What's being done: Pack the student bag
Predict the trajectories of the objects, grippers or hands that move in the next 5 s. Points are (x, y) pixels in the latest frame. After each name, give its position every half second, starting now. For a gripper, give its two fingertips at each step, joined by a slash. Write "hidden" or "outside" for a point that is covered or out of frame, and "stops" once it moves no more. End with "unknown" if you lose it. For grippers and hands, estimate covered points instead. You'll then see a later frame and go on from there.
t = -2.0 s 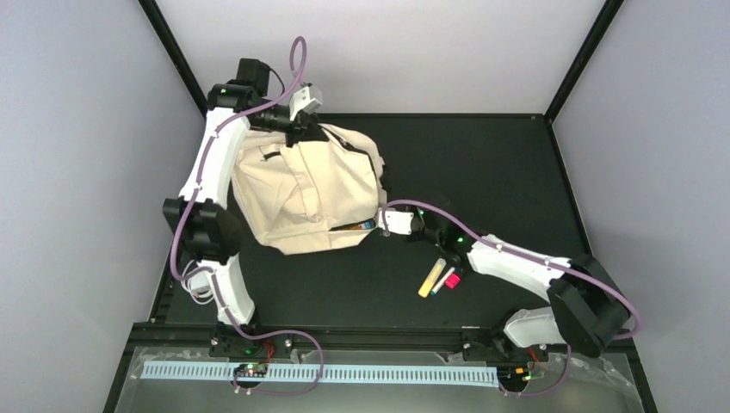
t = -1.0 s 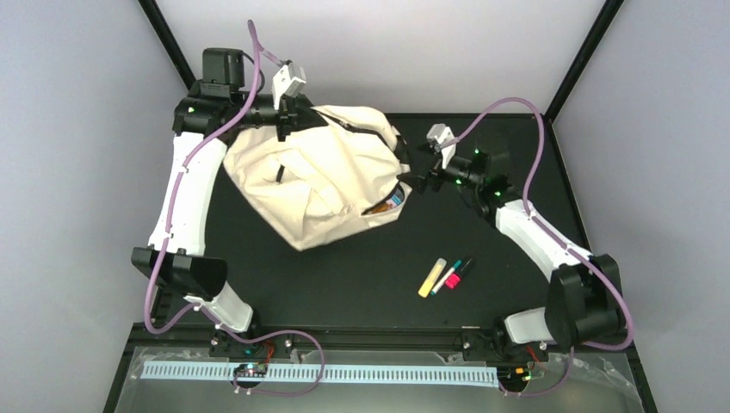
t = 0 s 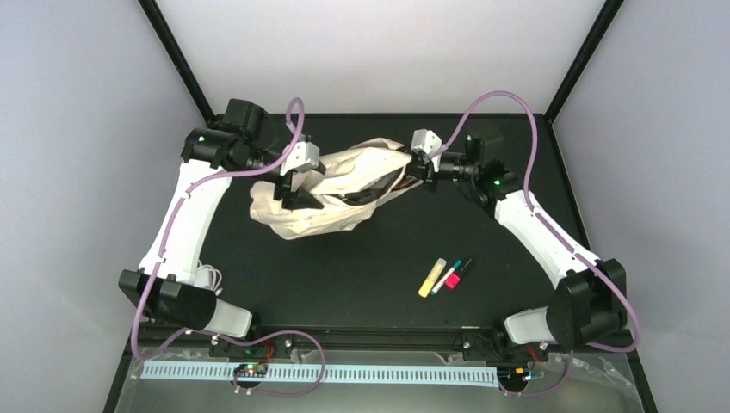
cream backpack: (333, 192) (338, 206) (350, 216) (345, 206) (350, 200) (359, 194) (365, 190) (365, 189) (362, 188) (356, 186) (355, 186)
robot's left gripper: (328, 163)/(326, 199) (334, 158)/(328, 203) (370, 150)/(368, 181) (370, 144)/(373, 172) (369, 141)/(369, 141) (361, 118)/(361, 118) (361, 117)/(361, 117) (361, 117)/(361, 117) (361, 116)/(361, 116) (356, 114)/(356, 114) (355, 116)/(355, 116)
robot's right gripper: (389, 161)/(389, 160) (385, 164)/(385, 163) (371, 153)/(371, 151) (367, 143)/(367, 142) (382, 126)/(400, 97) (409, 106)/(422, 97) (395, 151)/(406, 153) (386, 156)/(390, 157) (397, 161)/(405, 158) (374, 200)/(381, 196) (365, 173)/(369, 171)

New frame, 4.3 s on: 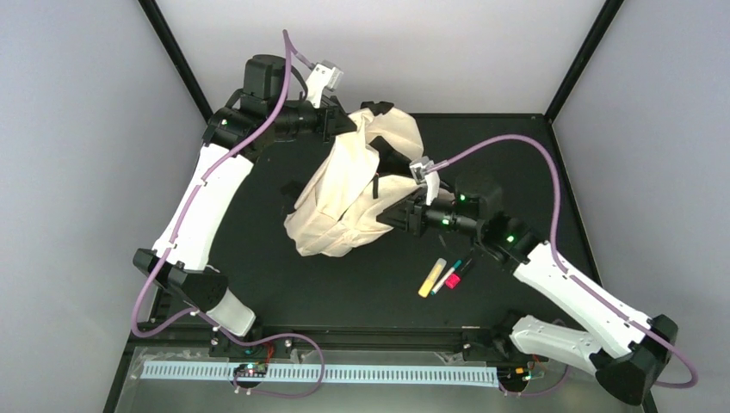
cream backpack: (356, 186) (355, 186) (355, 187) (355, 187) (349, 185) (350, 190) (354, 199) (354, 205) (351, 200) (351, 189) (354, 186)
robot's left gripper: (356, 113)/(356, 113) (355, 115)/(355, 115) (355, 116)/(355, 116) (355, 116)/(355, 116) (352, 109)/(352, 109) (359, 119)/(359, 119) (362, 124)/(377, 142) (312, 62)/(339, 96) (344, 201)/(345, 232) (327, 180)/(341, 213) (322, 165)/(332, 198)
robot's right gripper: (376, 204)/(382, 200) (367, 181)/(375, 176) (363, 181)/(368, 177) (364, 184)/(367, 181) (361, 184)/(361, 184) (359, 189)/(359, 189) (366, 195)/(366, 195) (366, 190)/(366, 190) (354, 177)/(354, 177) (347, 165)/(347, 165) (349, 172)/(349, 172)

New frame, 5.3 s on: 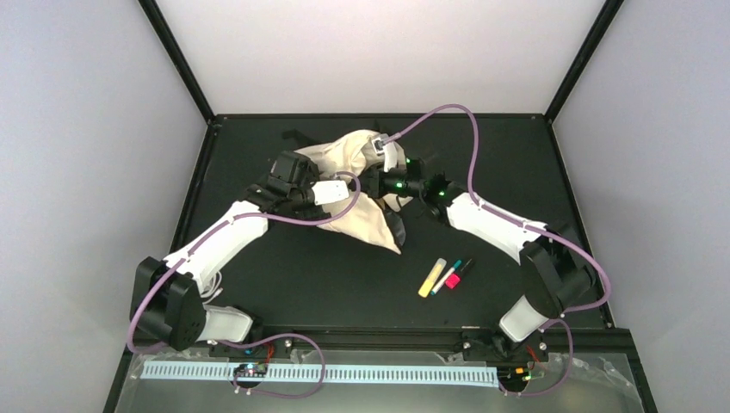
cream backpack: (355, 187) (355, 186) (356, 185) (358, 183) (360, 173) (352, 170) (350, 172) (354, 181) (356, 185) (355, 185) (347, 183)
robot's left gripper: (321, 175)/(330, 210) (329, 178)/(329, 178) (327, 172)/(328, 177) (350, 157)/(354, 198) (351, 163)/(351, 164) (343, 166)/(343, 167) (324, 160)/(325, 161) (302, 165)/(313, 189) (308, 107)/(323, 154) (371, 141)/(373, 153) (363, 144)/(363, 144)
robot's right gripper: (349, 175)/(349, 175) (364, 182)/(364, 182) (381, 181)/(381, 181) (370, 162)/(370, 162) (372, 146)/(372, 146) (421, 145)/(421, 145) (446, 143)/(446, 143) (409, 109)/(409, 109) (398, 110)/(398, 110) (405, 114)/(405, 114) (436, 156)/(436, 156)

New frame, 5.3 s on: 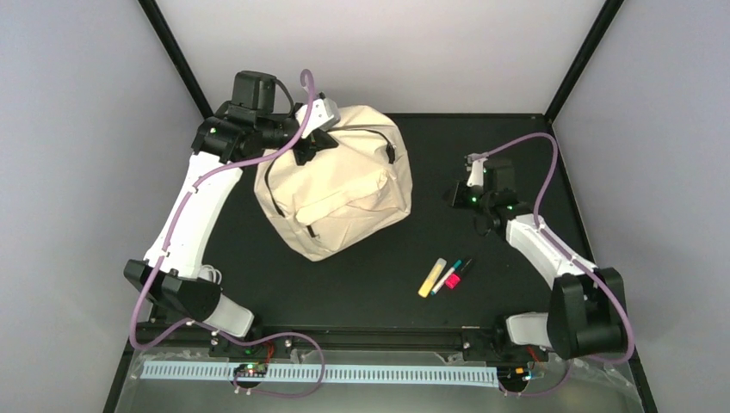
cream backpack: (335, 180) (334, 182) (333, 183) (333, 184) (331, 188) (334, 203) (339, 206) (342, 204) (344, 200) (340, 198) (337, 192)
robot's left gripper: (342, 135)/(342, 135) (343, 138)/(343, 139) (345, 140)/(345, 140) (346, 140)/(346, 141) (345, 141)/(345, 141) (349, 146)/(349, 146) (363, 155)/(362, 186) (396, 164)/(396, 166) (395, 153)/(395, 153) (380, 146)/(380, 146) (371, 138)/(371, 138)
robot's right gripper: (444, 187)/(444, 187) (405, 164)/(412, 160) (392, 150)/(396, 147) (387, 156)/(390, 153) (386, 152)/(386, 152) (393, 160)/(393, 160) (397, 167)/(397, 167) (397, 173)/(397, 173) (402, 195)/(402, 195) (404, 195)/(404, 195) (401, 172)/(420, 154)

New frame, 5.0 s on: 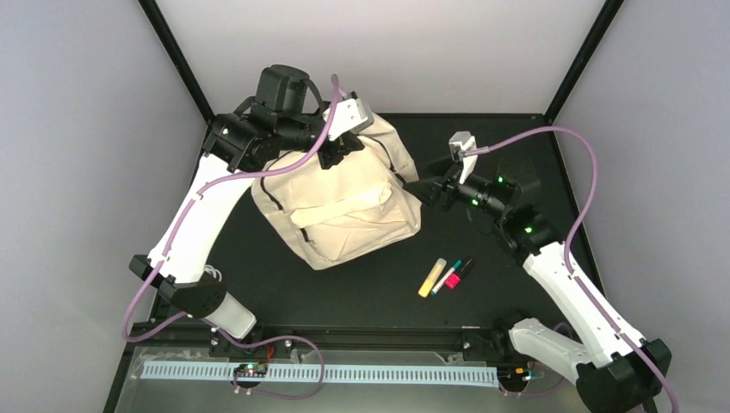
cream backpack: (336, 192) (340, 196) (347, 194) (353, 191) (355, 186) (353, 187) (352, 187) (352, 187) (352, 187) (352, 187) (347, 190)
robot's left gripper: (370, 137)/(370, 137) (371, 142)/(371, 143) (336, 112)/(354, 152) (284, 160)/(303, 188) (310, 185)/(311, 186) (311, 186)/(311, 186) (314, 186)/(314, 186) (314, 186)/(314, 186) (314, 186)/(315, 186) (314, 187)/(314, 187) (312, 191)/(312, 192)
robot's right gripper: (403, 174)/(420, 157) (367, 151)/(381, 134) (384, 137)/(384, 137) (384, 133)/(384, 133) (382, 113)/(386, 110) (399, 133)/(419, 126) (328, 229)/(338, 222) (316, 219)/(325, 213) (320, 216)/(324, 213) (330, 214)/(330, 214) (386, 189)/(386, 189)

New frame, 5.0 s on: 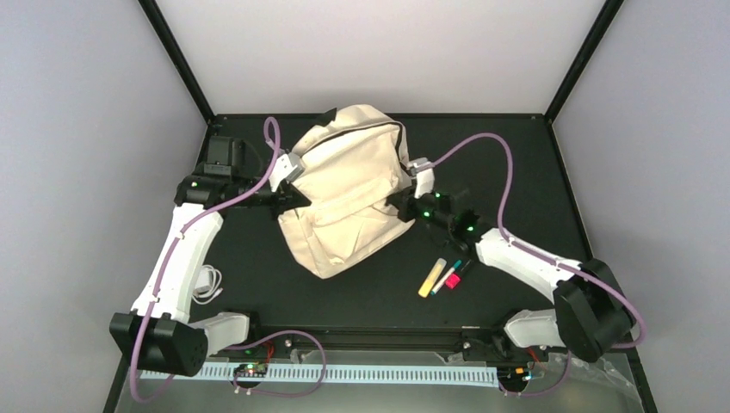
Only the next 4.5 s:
robot's left gripper: (312, 191)/(312, 192) (313, 194)/(313, 195) (312, 193)/(312, 193) (312, 192)/(312, 193) (313, 192)/(313, 192) (319, 185)/(319, 185) (313, 173)/(314, 174) stops
robot's right gripper: (388, 189)/(388, 189) (419, 183)/(419, 183) (388, 210)/(403, 190) (351, 236)/(358, 200) (342, 222)/(347, 183) (342, 226)/(338, 190) (356, 246)/(350, 216) (354, 243)/(352, 206) (333, 234)/(331, 200) (335, 248)/(333, 231)

